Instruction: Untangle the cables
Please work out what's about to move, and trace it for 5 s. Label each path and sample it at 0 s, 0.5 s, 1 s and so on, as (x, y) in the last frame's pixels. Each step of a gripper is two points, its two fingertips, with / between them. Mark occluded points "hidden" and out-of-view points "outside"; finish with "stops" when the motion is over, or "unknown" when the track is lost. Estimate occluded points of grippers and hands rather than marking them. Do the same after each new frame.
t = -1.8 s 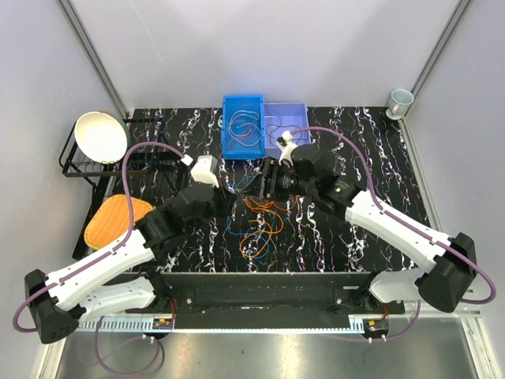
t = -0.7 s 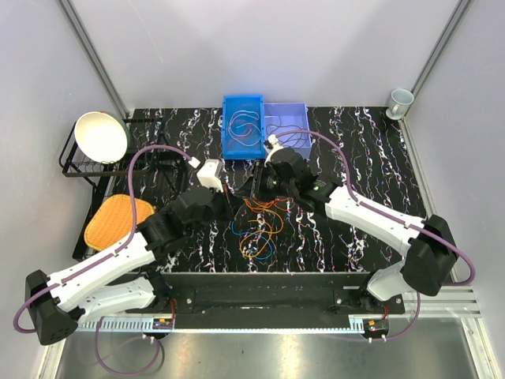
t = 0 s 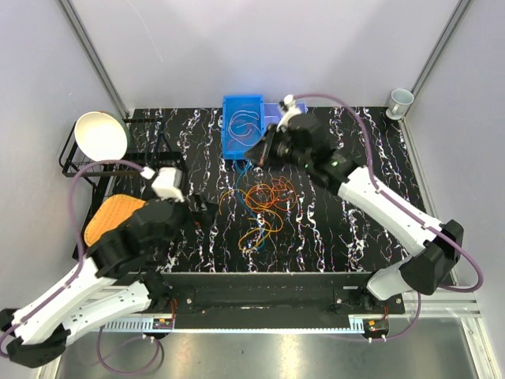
blue cable: (250, 201) (255, 130) (274, 83) (267, 93) (272, 95) (275, 101) (286, 135) (283, 137) (284, 106) (286, 92) (285, 109)
yellow cable: (254, 219) (251, 202) (258, 193) (258, 192) (265, 191) (266, 192) (237, 184) (227, 192) (220, 208) stops
robot's left gripper: (190, 203)/(218, 204) (163, 214)/(192, 213) (158, 215)/(187, 213) (207, 208)/(232, 211) (237, 188)/(260, 196) (261, 182)/(261, 182) (212, 159)/(212, 159) (196, 181)/(196, 181) (184, 215)/(184, 215) stops
robot's right gripper: (245, 155)/(245, 155) (258, 87)/(258, 87) (284, 28)/(284, 28) (272, 51)/(272, 51) (279, 50)/(279, 50) (282, 55)/(282, 55) (292, 89)/(292, 89) (290, 102)/(290, 102) (289, 61)/(289, 61) (292, 52)/(292, 52) (282, 115)/(282, 115)

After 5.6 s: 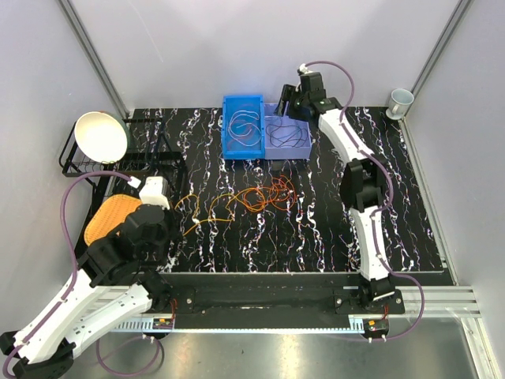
yellow cable: (220, 208) (220, 208) (219, 209) (219, 209) (218, 210) (216, 211) (213, 215) (211, 218) (210, 219) (210, 226) (219, 192)
orange cable: (272, 195) (272, 195) (272, 195) (272, 195) (271, 196) (270, 197) (265, 198) (261, 200) (258, 201) (261, 202) (253, 190)
robot's left gripper: (181, 214)/(181, 214) (181, 214)/(181, 214) (177, 212)/(177, 212) (175, 214)/(175, 214) (174, 213)/(174, 213) (174, 213)/(174, 213) (174, 213)/(174, 213) (174, 213)/(174, 213) (174, 213)/(174, 213) (166, 214)/(184, 212) (166, 215)/(184, 212)
robot's right gripper: (276, 113)/(291, 116) (271, 131)/(284, 134) (243, 202)/(255, 196) (240, 189)/(253, 186) (235, 200)/(248, 199) (227, 204)/(239, 206) (220, 213)/(230, 217) (217, 223)/(226, 225) (221, 227)/(221, 227) (216, 218)/(216, 218) (223, 156)/(223, 156)

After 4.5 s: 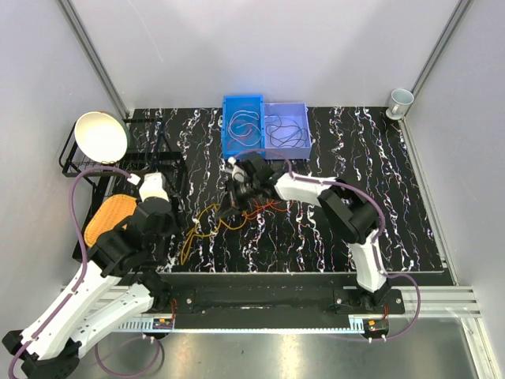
yellow cable: (210, 226) (219, 191) (229, 170) (234, 177) (240, 184) (244, 188) (248, 193) (254, 192) (264, 192) (298, 175) (303, 121)
orange cable: (261, 202) (252, 190) (246, 183) (251, 192) (256, 201) (258, 200) (256, 200) (219, 179) (179, 165) (179, 202) (226, 202)
robot's left gripper: (166, 214)/(184, 212) (166, 215)/(184, 212) (177, 211)/(194, 210) (208, 190)/(223, 190) (219, 172)/(235, 178) (239, 170)/(246, 174) (239, 177)/(239, 177) (166, 155)/(166, 155) (126, 118)/(126, 118) (168, 146)/(168, 146) (195, 187)/(195, 187)
robot's right gripper: (216, 217)/(216, 217) (223, 156)/(223, 156) (230, 128)/(230, 128) (240, 133)/(240, 133) (248, 147)/(248, 147) (252, 151)/(252, 151) (256, 156)/(256, 156) (265, 157)/(265, 157) (283, 172)/(283, 172) (302, 164)/(302, 164) (306, 93)/(306, 93)

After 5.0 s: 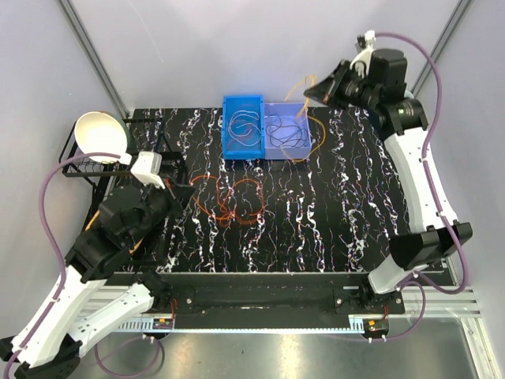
yellow cable: (304, 122) (291, 92) (283, 95) (301, 70) (302, 74) (293, 102) (285, 129) stops
orange cable: (226, 201) (218, 226) (216, 227) (216, 227) (216, 227) (216, 227) (216, 227) (217, 227) (224, 228) stops
robot's left gripper: (195, 187)/(195, 187) (190, 214)/(190, 214) (186, 213)/(186, 213) (185, 212)/(185, 212) (185, 212)/(185, 212) (185, 212)/(185, 212) (185, 212)/(185, 212) (185, 212)/(185, 212) (212, 214)/(212, 214) (215, 223)/(215, 223) (218, 224)/(218, 224)
robot's right gripper: (306, 93)/(306, 93) (302, 48)/(302, 48) (293, 55)/(293, 55) (316, 32)/(316, 32) (305, 55)/(305, 55) (282, 109)/(282, 109) (281, 111)/(292, 118) (281, 123)/(294, 129) (266, 190)/(280, 194) (255, 211)/(269, 214) (243, 225)/(256, 229)

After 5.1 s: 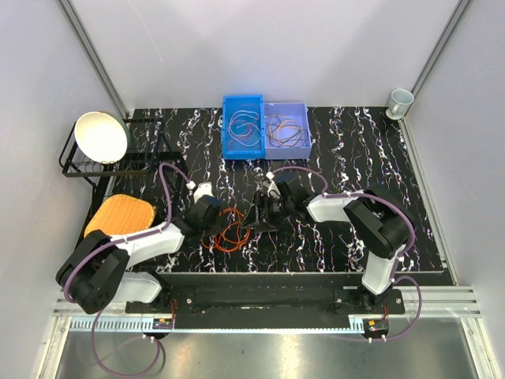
orange cable: (226, 231) (226, 231) (226, 230) (225, 230) (225, 207) (224, 198) (226, 197) (231, 201) (236, 205) (239, 198) (242, 190)
robot's left gripper: (218, 223)/(218, 223) (219, 223)/(219, 223) (221, 223)/(221, 223) (214, 224)/(225, 222) (210, 210)/(226, 210) (226, 218)/(240, 223) (231, 214)/(241, 217) (229, 213)/(238, 215) (231, 215)/(231, 215) (237, 211)/(237, 211) (234, 196)/(234, 196)
robot's right gripper: (242, 227)/(254, 230) (234, 233)/(243, 236) (235, 236)/(237, 237) (236, 236)/(236, 236) (230, 217)/(230, 217) (230, 210)/(230, 210) (231, 209)/(231, 209) (232, 211)/(232, 211) (234, 212)/(234, 212) (250, 184)/(264, 191) (276, 204)/(292, 211)

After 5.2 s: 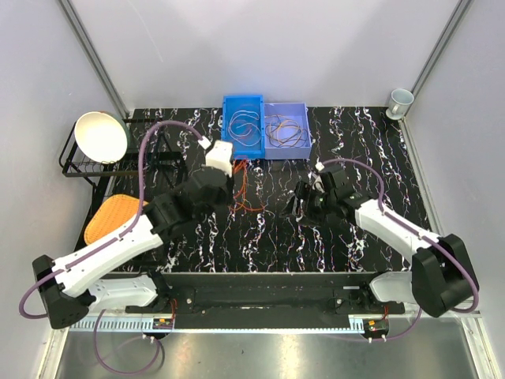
orange cable: (242, 187) (235, 136) (237, 115) (242, 112) (246, 125) (246, 129) stops
robot's left gripper: (233, 180)/(233, 180) (228, 121)/(228, 121) (229, 85)/(229, 85) (237, 100)/(237, 100) (227, 99)/(250, 98) (210, 126)/(234, 125) (180, 172)/(206, 170) (170, 204)/(197, 202) stops
robot's right gripper: (281, 215)/(298, 222) (285, 219)/(302, 225) (289, 227)/(305, 234) (290, 230)/(306, 237) (290, 230)/(306, 237) (290, 225)/(307, 230) (292, 211)/(311, 215) (321, 187)/(346, 195) (340, 188)/(367, 192) (356, 187)/(381, 193) (352, 175)/(377, 180)

